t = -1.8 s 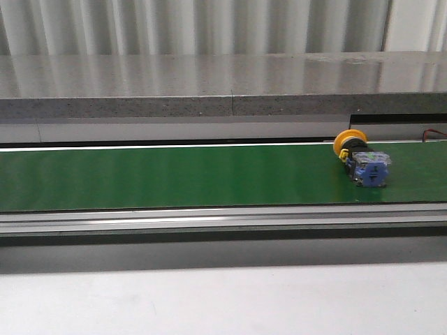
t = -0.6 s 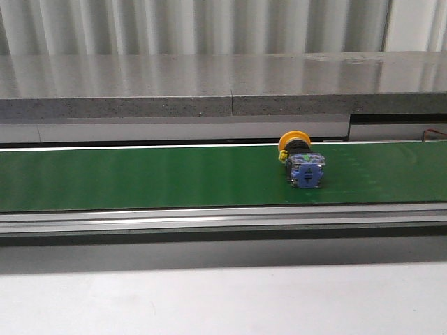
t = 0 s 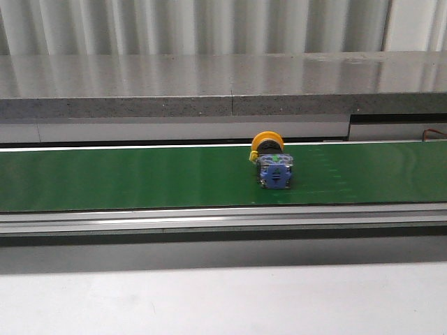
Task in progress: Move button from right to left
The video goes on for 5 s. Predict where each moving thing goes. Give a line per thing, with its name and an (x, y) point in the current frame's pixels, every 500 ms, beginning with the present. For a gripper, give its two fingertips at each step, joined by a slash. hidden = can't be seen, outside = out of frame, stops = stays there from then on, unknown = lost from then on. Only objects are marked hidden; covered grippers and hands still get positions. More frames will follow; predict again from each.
yellow push button with blue base: (271, 160) (247, 161) (204, 162) (172, 162) (160, 153) (108, 112) hidden hidden hidden hidden hidden
robot's left gripper: outside outside outside (138, 172)/(197, 163) (135, 180)/(162, 178) (100, 127)/(128, 127) outside/(11, 88) outside outside stops

